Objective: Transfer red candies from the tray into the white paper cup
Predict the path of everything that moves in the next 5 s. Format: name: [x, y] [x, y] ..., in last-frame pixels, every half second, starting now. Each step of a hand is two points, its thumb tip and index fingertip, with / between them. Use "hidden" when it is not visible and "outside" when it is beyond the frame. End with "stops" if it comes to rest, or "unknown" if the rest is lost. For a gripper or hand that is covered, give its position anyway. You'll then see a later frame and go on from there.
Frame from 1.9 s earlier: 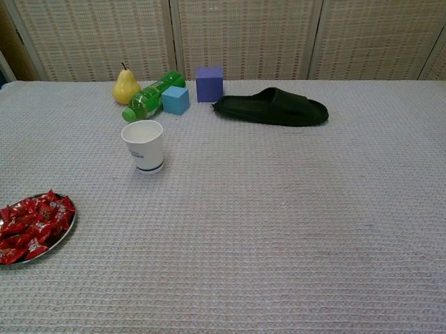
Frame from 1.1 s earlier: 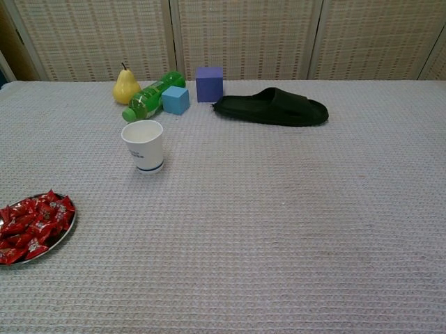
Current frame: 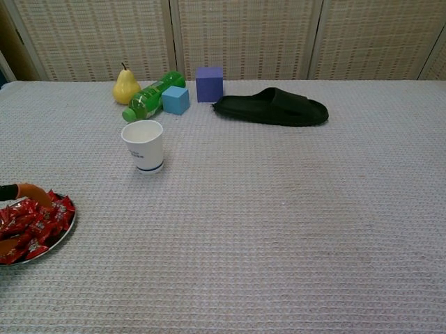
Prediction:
red wrapped candy: [40, 228] [40, 228] [37, 228] [32, 228] [39, 193] [113, 143] [155, 120] [159, 121] [152, 124] hidden hidden
robot hand with orange fingertips: [17, 241]/[52, 207] [28, 244]/[55, 218] [38, 242]/[50, 227] [36, 239]/[41, 230] [47, 204]/[50, 198] [121, 154]/[125, 148] [162, 130]/[166, 124] [166, 129]/[168, 124] [159, 131]/[161, 126] [154, 130]/[173, 111] [95, 149]/[123, 122]

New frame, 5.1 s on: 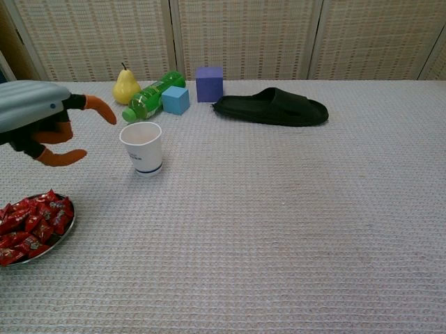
red wrapped candy: [11, 225] [11, 225] [11, 225] [13, 225] [12, 228] [14, 227] [15, 219] [36, 177] [114, 122] [144, 117] [149, 133]
red wrapped candy: [43, 232] [43, 232] [43, 232] [47, 232] [52, 234] stops
robot hand with orange fingertips: [86, 152]/[115, 124] [0, 217]/[38, 173] [0, 240]/[33, 194] [0, 240]/[26, 215] [12, 238]/[25, 222] [18, 235]/[24, 225] [17, 226]/[23, 218] [40, 183]/[46, 184] [117, 129]/[122, 132] [147, 124]/[150, 126] [149, 131]/[166, 119]

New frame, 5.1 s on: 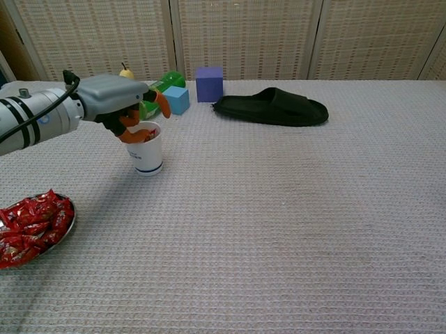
red wrapped candy: [45, 212] [45, 212] [45, 212] [45, 212] [44, 213] [39, 215] [36, 210] [37, 194] [86, 131] [131, 117] [147, 123]
robot hand with orange fingertips: [149, 131]/[168, 118] [118, 155]/[145, 131] [53, 213]/[92, 174] [37, 227]/[70, 196] [42, 227]/[60, 213] [41, 228]/[51, 220] [37, 213]/[41, 218] [35, 195]/[40, 202] [85, 128]/[89, 136] [131, 114]/[134, 122] [148, 120]/[151, 127]

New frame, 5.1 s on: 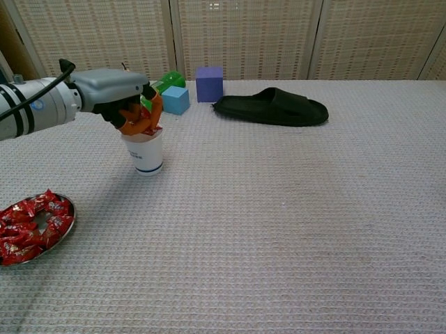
red wrapped candy: [148, 125] [144, 139] [148, 142] stops
red wrapped candy: [31, 238] [31, 238] [31, 238] [31, 238] [31, 238] [31, 237] [33, 233] stops
red wrapped candy: [61, 223] [61, 223] [61, 223] [61, 223] [61, 223] [62, 223] [63, 223] [63, 223] [63, 226] [61, 225] [71, 223]
robot hand with orange fingertips: [150, 122]/[153, 129] [148, 130]/[164, 120] [116, 153]/[145, 124] [43, 209]/[86, 164] [11, 248]/[61, 199] [13, 255]/[60, 211] [23, 250]/[60, 217] [33, 241]/[60, 221] [38, 243]/[62, 225] [41, 242]/[59, 219] [43, 242]/[58, 221]

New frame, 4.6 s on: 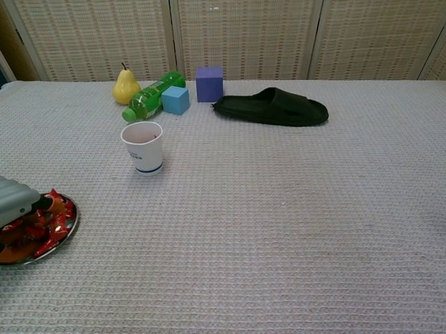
red wrapped candy: [56, 234] [56, 233] [55, 234] [51, 237] [51, 224] [61, 183] [119, 126] [148, 123] [153, 132] [146, 142] [146, 143]
red wrapped candy: [35, 232] [36, 231] [35, 230] [31, 232] [32, 219] [41, 177] [102, 120] [131, 116] [138, 126] [141, 129] [139, 139]
red wrapped candy: [61, 224] [74, 223] [86, 223] stops
robot hand with orange fingertips: [42, 242]/[59, 217] [43, 241]/[58, 222] [44, 242]/[57, 227] [42, 244]/[54, 230] [46, 230]/[54, 219] [56, 189]/[64, 180] [116, 130]/[120, 123] [143, 127]/[147, 120] [148, 135]/[154, 125] [145, 136]/[168, 106] [141, 134]/[164, 99]

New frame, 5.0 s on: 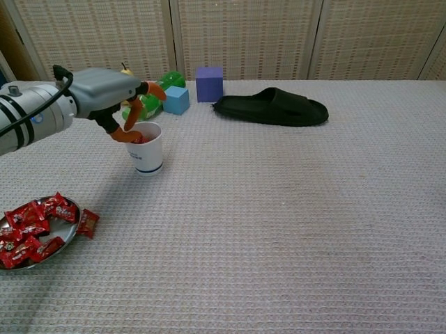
red wrapped candy: [88, 223] [88, 223] [88, 223] [88, 223] [84, 226] [80, 228] [78, 227] [84, 196] [115, 127] [149, 116] [151, 137]
round metal tray: [34, 233] [34, 233] [34, 233] [34, 233] [31, 231] [28, 230] stops
robot hand with orange fingertips: [141, 134]/[164, 99] [99, 154]/[132, 111] [61, 218]/[99, 176] [76, 248]/[110, 209] [77, 242]/[101, 214] [78, 237]/[90, 221] [77, 233]/[84, 223] [83, 201]/[89, 195] [114, 134]/[121, 127] [147, 121]/[153, 115] [145, 126]/[164, 109]

